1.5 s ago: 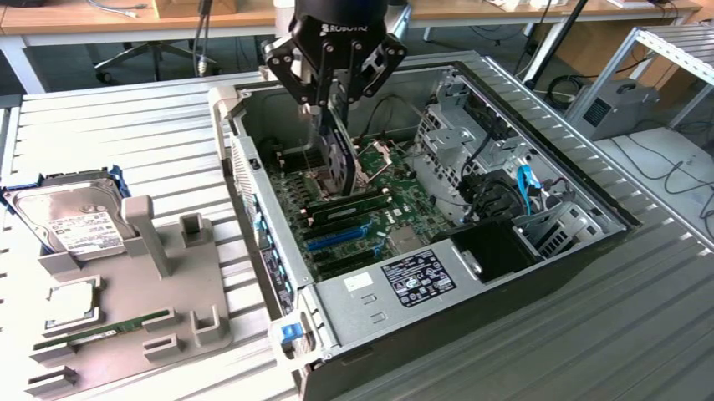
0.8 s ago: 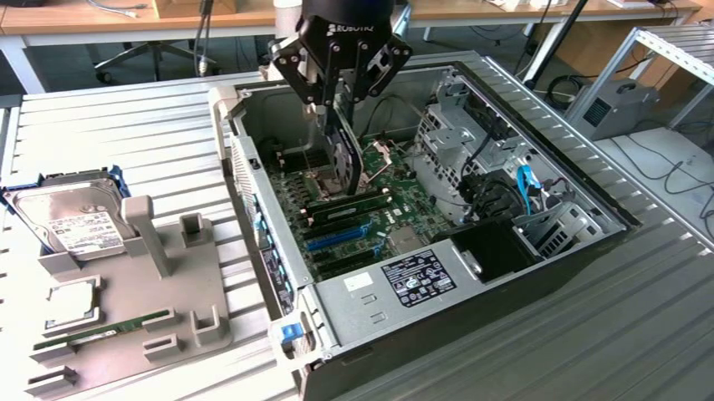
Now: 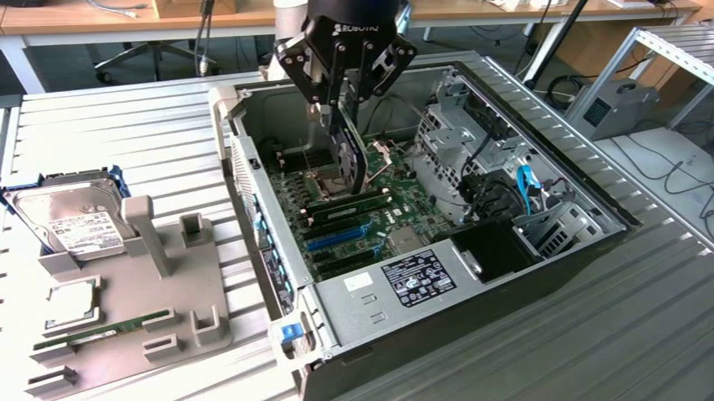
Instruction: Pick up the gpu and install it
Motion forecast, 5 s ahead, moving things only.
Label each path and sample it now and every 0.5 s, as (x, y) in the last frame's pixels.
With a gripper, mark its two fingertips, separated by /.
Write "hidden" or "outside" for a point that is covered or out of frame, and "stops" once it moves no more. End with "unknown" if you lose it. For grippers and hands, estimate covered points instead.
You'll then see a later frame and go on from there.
graphics card with black fan: (344, 143) (346, 143) (349, 143) (351, 142) (354, 142) (356, 141) (357, 141) (359, 141) stops
gripper: (347, 127)/(333, 129) (349, 126)/(335, 128) (352, 126)/(338, 128) (354, 126)/(340, 128) (356, 125)/(343, 127) (359, 125)/(345, 127) (360, 125)/(347, 127) (362, 125)/(349, 127) stops

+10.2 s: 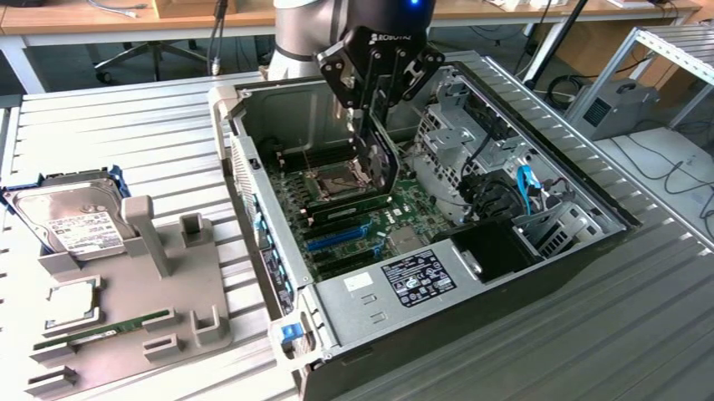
graphics card with black fan: (375, 146) (376, 146) (377, 145) (379, 143) (381, 142) (383, 140) (385, 138) (388, 138) (391, 137) stops
gripper: (376, 130)/(363, 132) (376, 130)/(364, 132) (378, 128)/(365, 130) (380, 126)/(367, 128) (382, 125)/(369, 127) (384, 123)/(372, 125) (387, 123)/(374, 125) (390, 124)/(378, 126) (393, 124)/(382, 126) stops

